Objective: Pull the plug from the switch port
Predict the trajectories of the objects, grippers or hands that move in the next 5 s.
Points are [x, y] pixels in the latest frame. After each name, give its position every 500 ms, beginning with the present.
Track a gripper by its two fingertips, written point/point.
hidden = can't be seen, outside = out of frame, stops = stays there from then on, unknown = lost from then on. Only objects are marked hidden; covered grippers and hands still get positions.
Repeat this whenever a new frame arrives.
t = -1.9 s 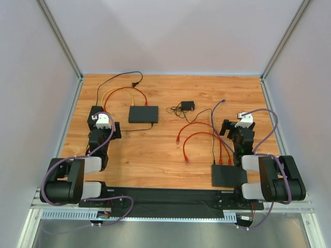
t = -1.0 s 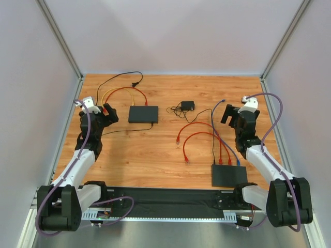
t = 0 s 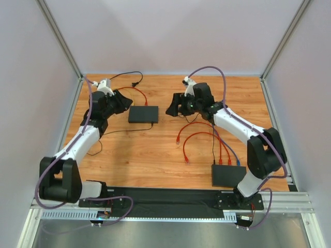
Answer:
robot's left gripper: [128, 102]/[132, 101] [150, 102]/[150, 102] [147, 113]/[147, 113] [146, 112]/[146, 112] [146, 112]/[146, 112] [140, 116]/[146, 115] [138, 116]/[145, 117] [142, 116]/[149, 119] [144, 117]/[151, 120] [143, 117]/[151, 120] [129, 109]/[143, 110]
robot's right gripper: [167, 111]/[179, 110] [157, 117]/[165, 119] [151, 122]/[158, 125] [152, 123]/[156, 125] [153, 123]/[153, 123] [152, 123]/[152, 123] [154, 123]/[154, 123] [154, 123]/[154, 123] [154, 125]/[154, 125] [156, 130]/[157, 130] [155, 137]/[155, 138]

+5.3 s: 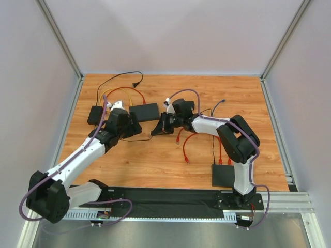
thin black power cable: [109, 140] [106, 142] [105, 143] [98, 145] [92, 143] [93, 142] [95, 140] stops
robot's left gripper: [128, 131]/[141, 127] [127, 149]/[134, 138] [130, 145]/[131, 142] [101, 137]/[101, 137] [82, 140]/[82, 140] [79, 138]/[80, 136] [82, 132]/[87, 122] [111, 109]/[118, 102] [122, 108]/[130, 103] [124, 113]/[132, 109] [131, 116]/[136, 112]
robot's right gripper: [152, 133]/[152, 134] [146, 134]/[146, 134] [144, 136]/[144, 136] [154, 139]/[158, 139] [163, 142]/[166, 142] [169, 146]/[172, 145] [168, 138]/[173, 138] [156, 115]/[165, 114] [158, 103]/[168, 104] [156, 107]/[162, 109] [156, 109]/[159, 110]

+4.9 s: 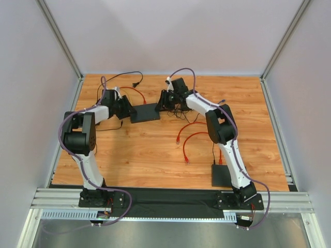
black network switch: [145, 113] [146, 113] [150, 118] [154, 125] stops
yellow ethernet cable: [113, 98] [114, 98] [116, 101] [119, 107] stops
red ethernet cable: [123, 94] [124, 94] [126, 98] [129, 105] stops
robot's left gripper: [130, 115]/[136, 112] [132, 117]/[137, 114] [135, 122]/[140, 120] [139, 130]/[145, 127] [135, 107]/[142, 104] [136, 112]/[140, 109] [134, 117]/[137, 115] [135, 117]/[138, 115] [139, 119]/[141, 116] stops
robot's right gripper: [156, 109]/[160, 110] [158, 114]/[161, 115] [161, 119]/[164, 119] [163, 128]/[169, 129] [164, 127]/[172, 126] [159, 126]/[165, 125] [158, 125]/[163, 124] stops

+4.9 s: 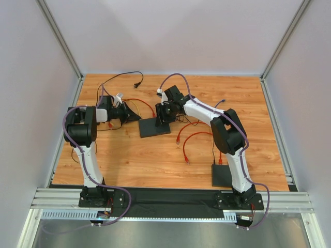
robot's left gripper: [140, 118]/[140, 118] [140, 118]/[140, 118] [141, 117]/[141, 117] [140, 116]/[140, 116] [140, 116]/[140, 116] [132, 102]/[132, 102] [133, 108]/[136, 106] [138, 117]/[141, 114] [139, 119]/[141, 117] stops

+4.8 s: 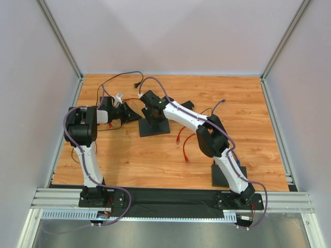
black network switch: [154, 126] [154, 126] [154, 126] [154, 126] [154, 126] [156, 128] [159, 131] stops
yellow ethernet cable: [121, 107] [120, 107] [118, 105] [113, 103] [109, 104] [109, 109] stops
robot's left gripper: [141, 118]/[141, 117] [140, 118]/[141, 117] [137, 113]/[137, 113] [130, 109]/[130, 109] [121, 121]/[121, 121] [119, 121]/[123, 118] [133, 109]/[137, 107] [148, 108]/[151, 107] [153, 114]/[155, 113] [153, 116]/[155, 115] [155, 116]/[157, 114]
robot's right gripper: [153, 126]/[158, 124] [154, 126]/[158, 124] [154, 126]/[158, 124] [154, 127]/[159, 124] [154, 127]/[159, 124] [154, 128]/[159, 125] [166, 134]/[172, 131] [171, 123]/[178, 122] [166, 133]/[171, 131] [165, 129]/[171, 128] [165, 129]/[170, 127]

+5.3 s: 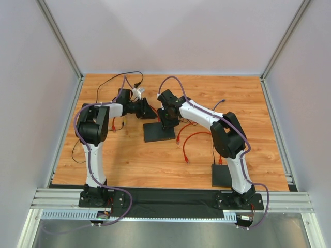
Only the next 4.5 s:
red ethernet cable: [133, 109] [133, 109] [133, 109] [133, 109] [132, 108] [130, 106] [127, 101] [121, 98] [117, 96] [101, 96]
robot's left gripper: [155, 117]/[157, 116] [157, 121]/[159, 120] [159, 122]/[160, 121] [159, 121]/[159, 121] [157, 121]/[157, 121] [155, 114]/[155, 114] [150, 108]/[150, 108] [144, 106]/[144, 106] [141, 101]/[141, 101] [127, 99]/[127, 99]

